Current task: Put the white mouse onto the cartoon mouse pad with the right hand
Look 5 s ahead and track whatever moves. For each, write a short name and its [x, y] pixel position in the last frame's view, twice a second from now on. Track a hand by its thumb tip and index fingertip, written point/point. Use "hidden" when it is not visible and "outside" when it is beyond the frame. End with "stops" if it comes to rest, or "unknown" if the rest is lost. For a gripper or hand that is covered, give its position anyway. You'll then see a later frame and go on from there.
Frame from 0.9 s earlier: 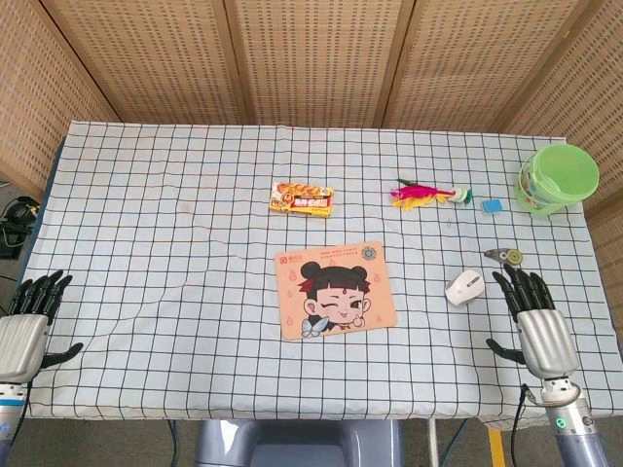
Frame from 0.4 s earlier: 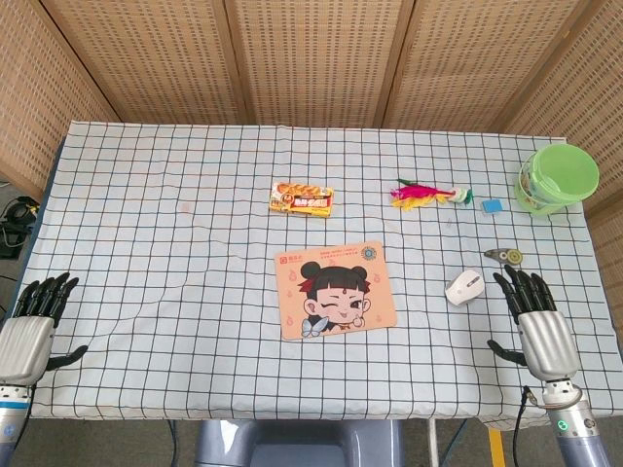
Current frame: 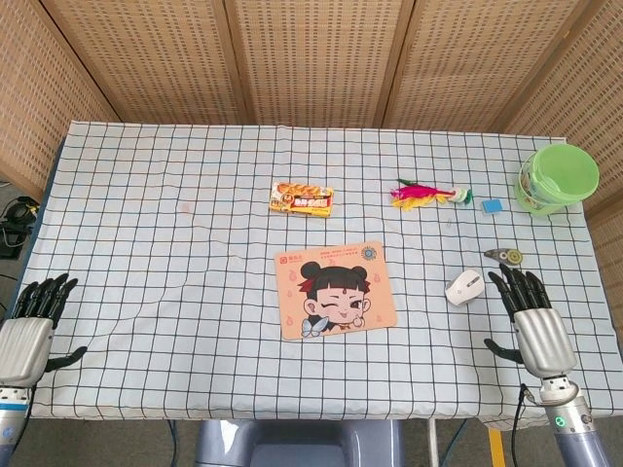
white computer mouse: [465, 287] [465, 287] [465, 287] [465, 287] [465, 287] [464, 287] [460, 286] [437, 278] [383, 278] hidden hidden
left robot hand: [86, 348]/[77, 279] [89, 348]/[81, 280] [92, 348]/[85, 279] stops
right robot hand: [485, 341]/[489, 272] [479, 305]/[468, 255] [474, 299]/[457, 254] [471, 300]/[455, 261] [467, 302]/[453, 265] [463, 303]/[450, 269] [457, 302]/[449, 273] [437, 293]/[425, 266] [383, 292]/[365, 266] [346, 306]/[328, 285] [327, 315]/[308, 297]

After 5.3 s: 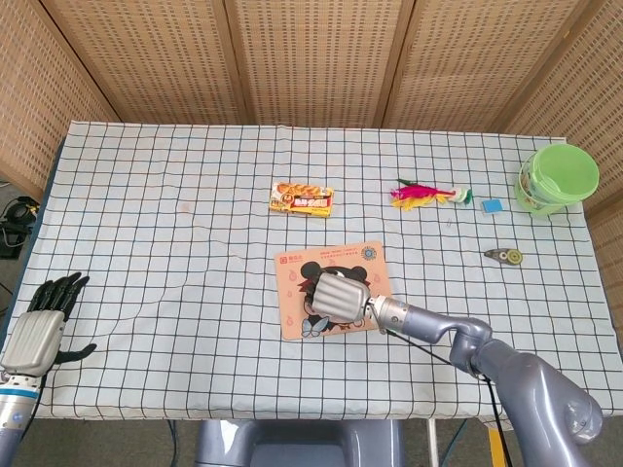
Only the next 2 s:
right robot hand: [326, 315]/[305, 295] [323, 315]/[299, 293] [344, 299]/[322, 273] [407, 299]/[394, 258] [486, 316]/[484, 254]

